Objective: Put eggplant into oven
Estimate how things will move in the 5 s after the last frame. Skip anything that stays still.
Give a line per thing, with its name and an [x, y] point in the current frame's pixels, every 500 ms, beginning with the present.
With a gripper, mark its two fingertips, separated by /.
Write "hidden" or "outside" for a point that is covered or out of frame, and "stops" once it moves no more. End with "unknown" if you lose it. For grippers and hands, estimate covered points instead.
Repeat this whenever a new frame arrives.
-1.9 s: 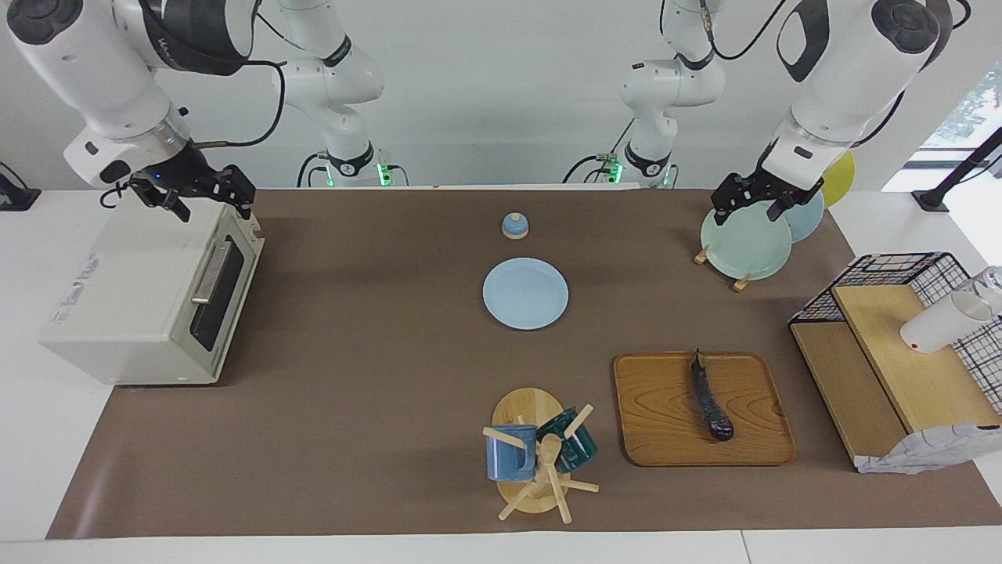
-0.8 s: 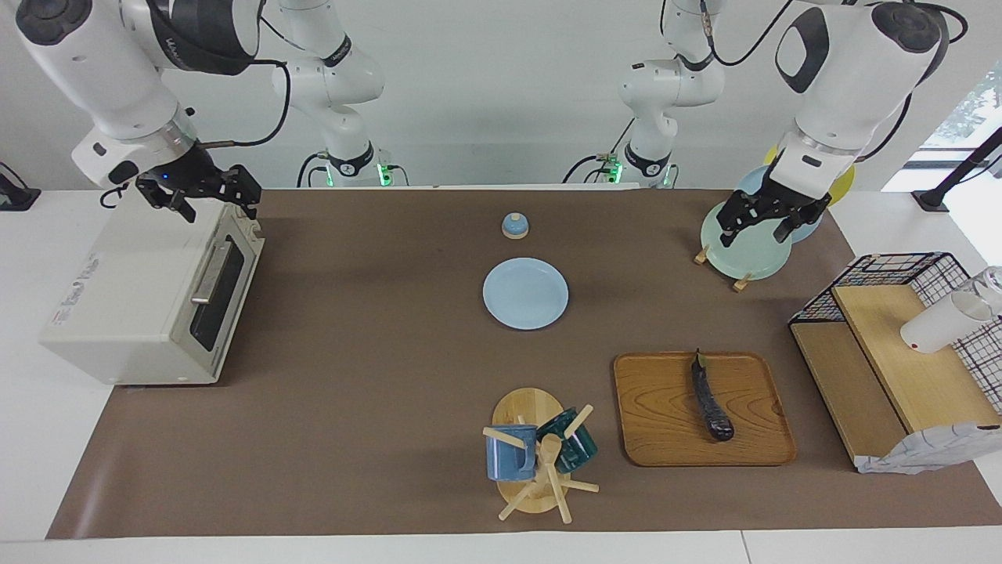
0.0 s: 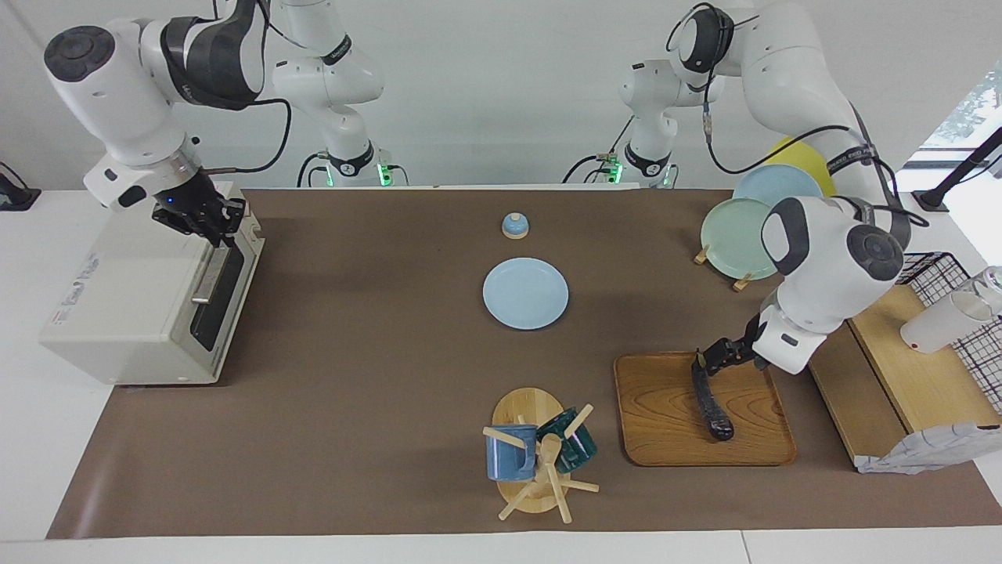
dark purple eggplant: [711, 401] [711, 401] [711, 401] [712, 404] [714, 374] [621, 326] [546, 294] [533, 297] [526, 295] stops
oven door with glass window: [221, 295] [221, 295] [221, 295] [221, 295] [225, 299] [243, 306] [259, 313] [267, 315] stops
robot's left gripper: [713, 370]/[757, 365] [711, 402]/[754, 400] [691, 402]/[733, 402] [699, 400]/[716, 401] [700, 379]/[714, 379] [612, 291]/[626, 290] [530, 293]/[542, 293] [524, 296]/[537, 295] [514, 293]/[544, 292] [584, 282]/[629, 283] [692, 269]/[738, 272]
robot's right gripper: [217, 244]/[230, 244] [222, 253]/[223, 253] [219, 261]/[219, 261] [219, 262]/[220, 262] [236, 266]/[236, 266] [287, 284]/[287, 284] [306, 298]/[307, 297] [316, 307]/[317, 307] [318, 311]/[319, 311] [334, 309]/[334, 309] [398, 293]/[402, 293]

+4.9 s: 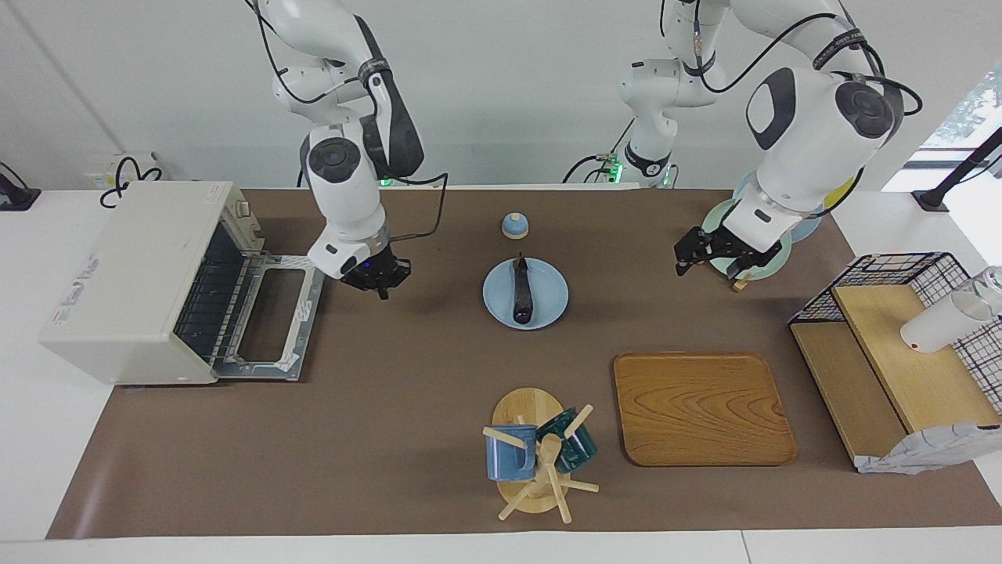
dark purple eggplant: [521, 293] [521, 293] [521, 293] [521, 293] [521, 293] [521, 288] [511, 282] [482, 281] [364, 291] [245, 308] [212, 307]
light blue plate: [524, 293] [524, 293] [524, 293] [524, 293] [524, 293] [524, 290] [519, 285] [491, 282] [379, 289] [262, 304] [229, 303]
robot's left gripper: [679, 272]/[726, 275] [712, 247]/[762, 248] [727, 225]/[780, 225] [726, 230]/[777, 229] [719, 217]/[771, 216] [717, 215]/[767, 214] [728, 215]/[779, 212] [733, 216]/[783, 212] stops
robot's right gripper: [382, 298]/[383, 298] [486, 270]/[495, 270] [564, 287]/[582, 287] [560, 291]/[576, 289] [554, 289]/[569, 287] [557, 287]/[567, 286] [557, 284]/[559, 284] [533, 275]/[533, 275] [419, 284]/[420, 284] [297, 292]/[298, 291] [275, 290]/[276, 290]

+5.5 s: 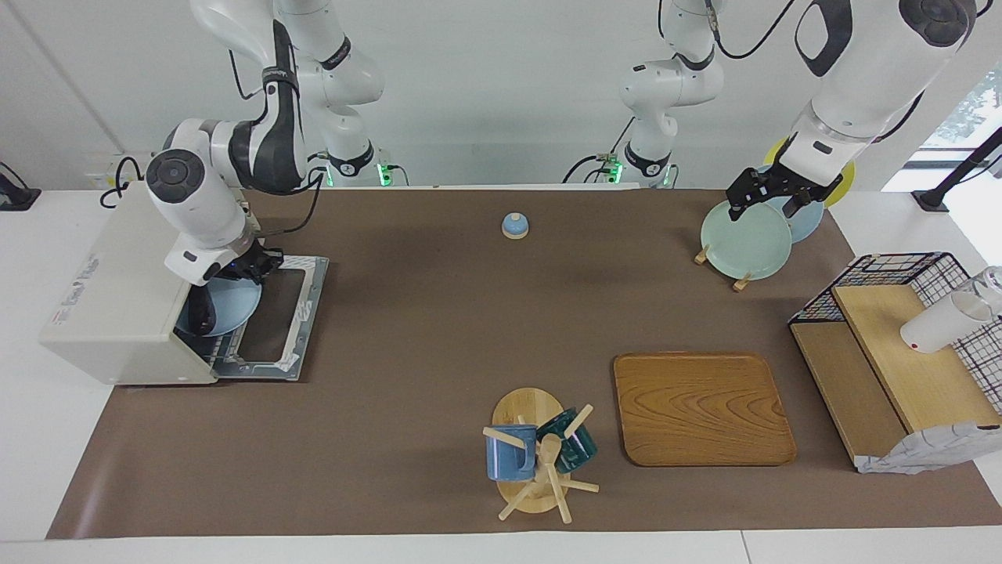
dark purple eggplant: [199, 302] [233, 296] [227, 296] [229, 296] [227, 296] [222, 295] [202, 293] [194, 295] hidden hidden hidden
light blue plate: [216, 298] [224, 301] [224, 300] [224, 299] [224, 299] [221, 297] [203, 295] [187, 295] stops
oven door with glass window: [271, 316] [271, 316] [271, 316] [271, 316] [271, 316] [267, 315] [245, 308] [224, 299] stops
robot's right gripper: [259, 282]/[260, 282] [256, 282]/[274, 278] [293, 288]/[307, 285] [341, 305]/[342, 305] [327, 310]/[327, 310] [319, 309]/[319, 309] [282, 291]/[282, 291] [229, 275]/[231, 275] [215, 276]/[234, 273] [203, 259]/[232, 254] [185, 233]/[242, 223]

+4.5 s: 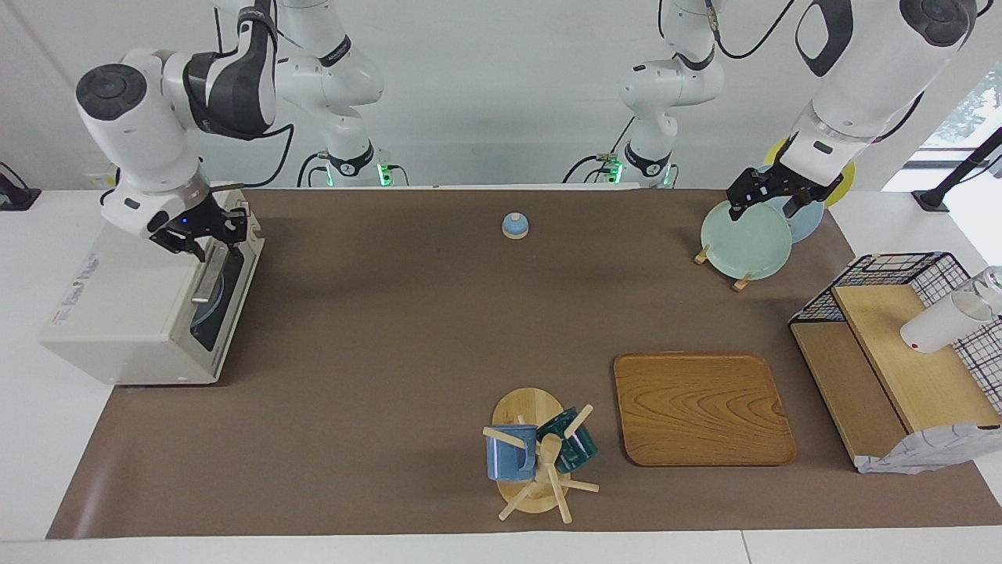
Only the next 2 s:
robot's right gripper: [202, 258]/[232, 253] [185, 233]/[242, 223] [195, 227]/[252, 219] [202, 226]/[259, 219] [193, 224]/[252, 219]

